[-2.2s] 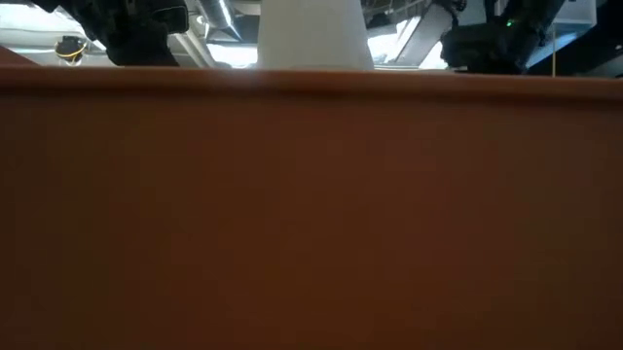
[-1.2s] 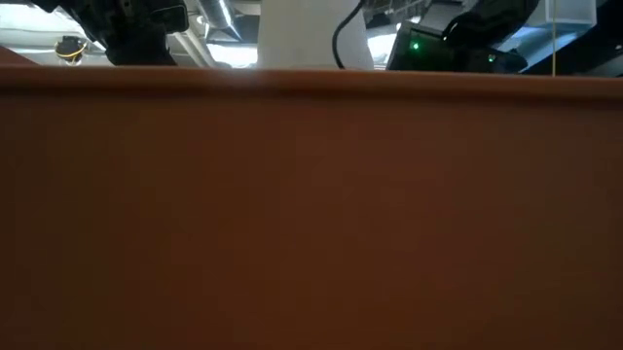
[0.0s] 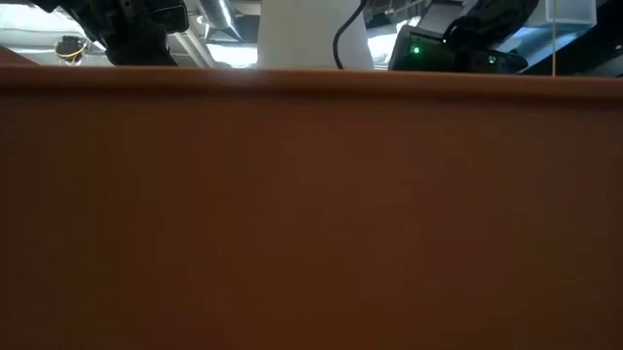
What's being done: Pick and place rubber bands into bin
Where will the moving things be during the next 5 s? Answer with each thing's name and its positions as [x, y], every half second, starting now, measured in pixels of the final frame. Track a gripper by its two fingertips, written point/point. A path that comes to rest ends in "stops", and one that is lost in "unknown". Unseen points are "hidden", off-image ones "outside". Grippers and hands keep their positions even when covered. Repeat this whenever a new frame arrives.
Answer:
yellow rubber band: hidden hidden hidden hidden hidden hidden hidden hidden [313, 24] [302, 6] hidden
left gripper: [165, 131]/[190, 131] [165, 131]/[190, 131] [165, 131]/[190, 131] [165, 131]/[190, 131] [165, 131]/[190, 131] [165, 131]/[190, 131] [165, 131]/[189, 131] [162, 131]/[187, 131] [160, 130]/[184, 130] [155, 126]/[179, 126] [152, 122]/[176, 122]
right gripper: [433, 170]/[458, 170] [428, 170]/[462, 170] [453, 185]/[477, 185] [447, 179]/[465, 179] [451, 175]/[463, 175] [462, 159]/[472, 159] [462, 136]/[472, 136] outside outside outside [248, 66]/[265, 66]

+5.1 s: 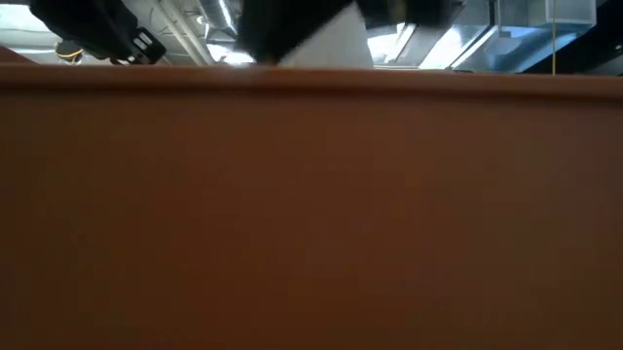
left gripper: [151, 122]/[175, 122] [145, 122]/[169, 122] [129, 123]/[156, 123] [116, 134]/[147, 134] [129, 153]/[163, 153] [157, 149]/[179, 149] [192, 111]/[205, 111] [227, 61]/[238, 61] [226, 71]/[261, 71] [200, 122]/[277, 122] outside
right gripper: [248, 66]/[265, 66] [254, 86]/[273, 86] [325, 64]/[341, 64] [414, 12]/[424, 12] [355, 9]/[366, 10] [353, 34]/[409, 40] [434, 75]/[502, 80] [524, 115]/[564, 117] [567, 129]/[596, 129] [579, 126]/[608, 126] outside

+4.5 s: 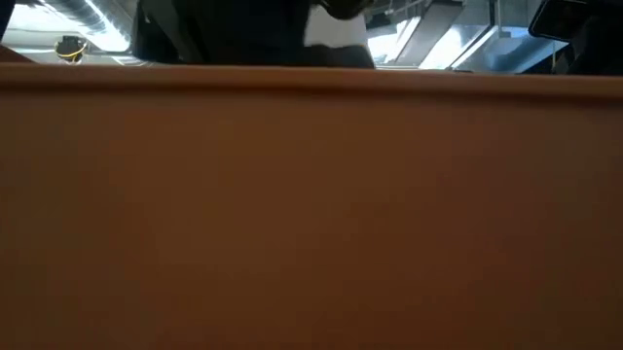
left gripper: [200, 122]/[277, 122] outside outside outside outside outside [146, 122]/[170, 122] stops
right gripper: [579, 126]/[608, 126] outside outside outside outside outside outside outside outside outside [446, 71]/[464, 71]

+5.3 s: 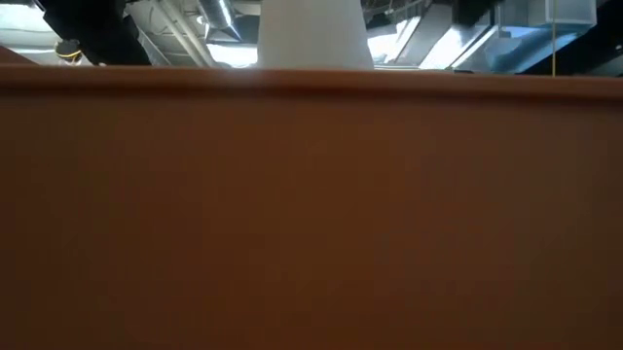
left gripper: [146, 122]/[170, 122] [179, 135]/[205, 135] [212, 149]/[240, 149] [239, 158]/[267, 158] [242, 147]/[264, 147] [246, 135]/[261, 135] [248, 126]/[258, 126] outside [212, 22]/[226, 22] [178, 88]/[201, 88] [210, 37]/[224, 40]
right gripper: [458, 23]/[471, 23] [494, 69]/[513, 69] [531, 114]/[555, 114] [559, 151]/[589, 151] [558, 153]/[587, 153] [556, 154]/[585, 154] [555, 155]/[584, 155] [555, 152]/[584, 152] [553, 143]/[582, 143] [546, 132]/[575, 132] [549, 136]/[578, 136]

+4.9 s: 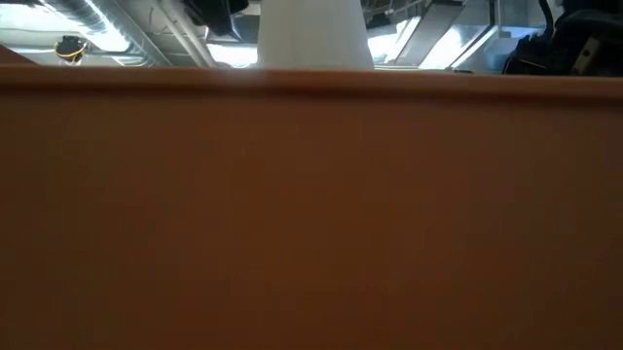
yellow rubber band: hidden hidden hidden hidden hidden hidden hidden [279, 21] [268, 27] hidden hidden
left gripper: [210, 29]/[224, 33] [207, 70]/[222, 70] [156, 131]/[180, 131] [135, 131]/[163, 131] [124, 129]/[153, 129] [120, 126]/[149, 126] [116, 125]/[145, 125] [111, 122]/[140, 122] stops
right gripper: [550, 136]/[579, 136] [545, 136]/[574, 136] [506, 146]/[535, 146] [416, 156]/[448, 156] [377, 170]/[402, 170] [381, 166]/[393, 166] [394, 122]/[404, 122] outside outside outside [381, 128]/[423, 128]

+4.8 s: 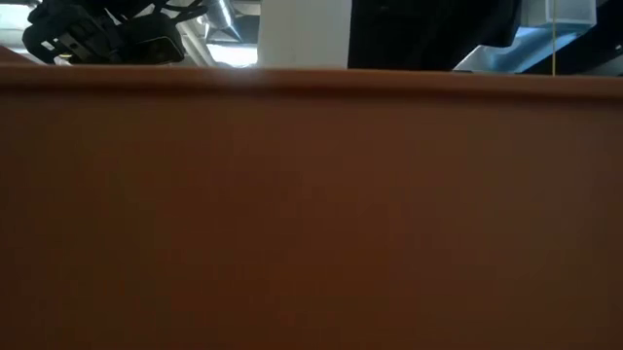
left gripper: [107, 122]/[136, 122] [113, 122]/[142, 122] [119, 122]/[148, 122] [110, 122]/[139, 122] [73, 101]/[102, 98] [39, 72]/[65, 70] [22, 54]/[46, 54] outside outside outside outside
right gripper: [360, 131]/[404, 131] [413, 123]/[451, 123] [466, 115]/[497, 115] [525, 121]/[554, 121] [565, 132]/[594, 132] [574, 136]/[604, 136] stops

